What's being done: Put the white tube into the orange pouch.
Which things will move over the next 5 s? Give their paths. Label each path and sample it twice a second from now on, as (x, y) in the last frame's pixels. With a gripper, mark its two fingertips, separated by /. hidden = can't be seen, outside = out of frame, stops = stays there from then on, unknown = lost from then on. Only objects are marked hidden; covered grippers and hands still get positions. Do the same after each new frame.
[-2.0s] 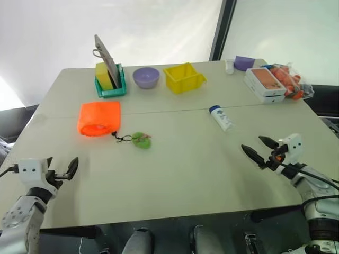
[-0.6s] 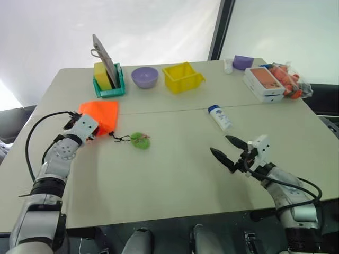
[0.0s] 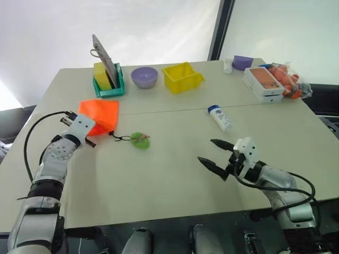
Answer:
orange drawstring pouch: (98, 116) (114, 123) (127, 131) (123, 132) (125, 132) (126, 131) (136, 138) (144, 150) (144, 149) (138, 151) (137, 153)
white tube with blue cap: (220, 118) (220, 118) (220, 118) (220, 118) (204, 125) (159, 148) (152, 138) (157, 132) (175, 144) (170, 158) (171, 166)
green drawstring pull ring: (141, 140) (141, 140) (143, 142) (144, 142) (145, 142) (145, 141) (145, 141) hidden (157, 146) stops
left gripper: (94, 124)/(92, 122) (121, 122)/(119, 120) (132, 131)/(131, 129) (126, 140)/(124, 139) (130, 139)/(128, 138) (137, 138)/(135, 136) (148, 143)/(147, 140) (161, 150)/(160, 148) (153, 145)/(151, 143) (144, 149)/(142, 147) (145, 153)/(144, 150)
right gripper: (198, 157)/(210, 140) (210, 136)/(227, 125) (216, 128)/(231, 123) (217, 124)/(227, 123) (205, 134)/(218, 129) (163, 158)/(174, 148) (155, 148)/(165, 138) (163, 145)/(170, 134) (176, 153)/(188, 144) (173, 169)/(185, 158) (176, 178)/(188, 166)

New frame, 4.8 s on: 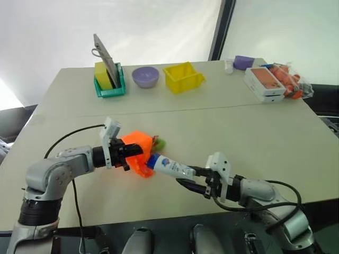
orange drawstring pouch: (137, 153) (138, 153) (139, 153) (140, 153) (143, 152) (141, 153) (135, 154) (129, 155) (128, 158) (129, 159) (133, 159)
white tube with blue cap: (171, 167) (171, 165) (171, 162) (164, 157) (154, 149) hidden (135, 153) (132, 155) (131, 158) (132, 158) hidden
green drawstring pull ring: (157, 144) (158, 144) (159, 144) (160, 143) (163, 139) (162, 139) (161, 140) (160, 142) (159, 144) (169, 144) (192, 137)
left gripper: (143, 152)/(141, 149) (149, 154)/(147, 151) (154, 156)/(152, 153) (157, 157)/(155, 155) (161, 158)/(159, 155) (160, 157)/(158, 155) (148, 153)/(146, 151) (128, 157)/(126, 155) (130, 165)/(123, 157) (131, 156)/(121, 146) (140, 145)/(131, 134)
right gripper: (176, 179)/(188, 167) (176, 176)/(188, 165) (175, 174)/(188, 163) (169, 168)/(181, 157) (160, 162)/(170, 149) (153, 163)/(163, 142) (155, 168)/(165, 144) (161, 162)/(172, 142) (157, 147)/(168, 137) (167, 140)/(175, 137) (194, 133)/(197, 131)

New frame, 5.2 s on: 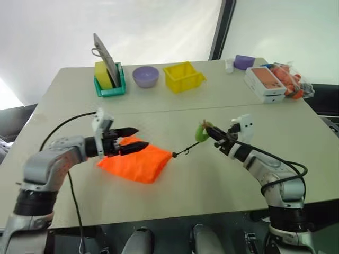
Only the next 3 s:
green drawstring pull ring: (203, 132) (197, 133) (194, 130) (193, 129) (196, 128) (210, 128) (207, 128)
left gripper: (149, 143)/(139, 130) (174, 155)/(169, 137) (174, 165)/(173, 147) (175, 166)/(174, 152) (171, 164)/(171, 158) (165, 169)/(163, 154) (125, 150)/(112, 139)
right gripper: (206, 129)/(208, 126) (199, 129)/(201, 126) (196, 125)/(198, 123) (195, 125)/(197, 123) (199, 124)/(202, 121) (212, 126)/(221, 122) (220, 142)/(233, 135)

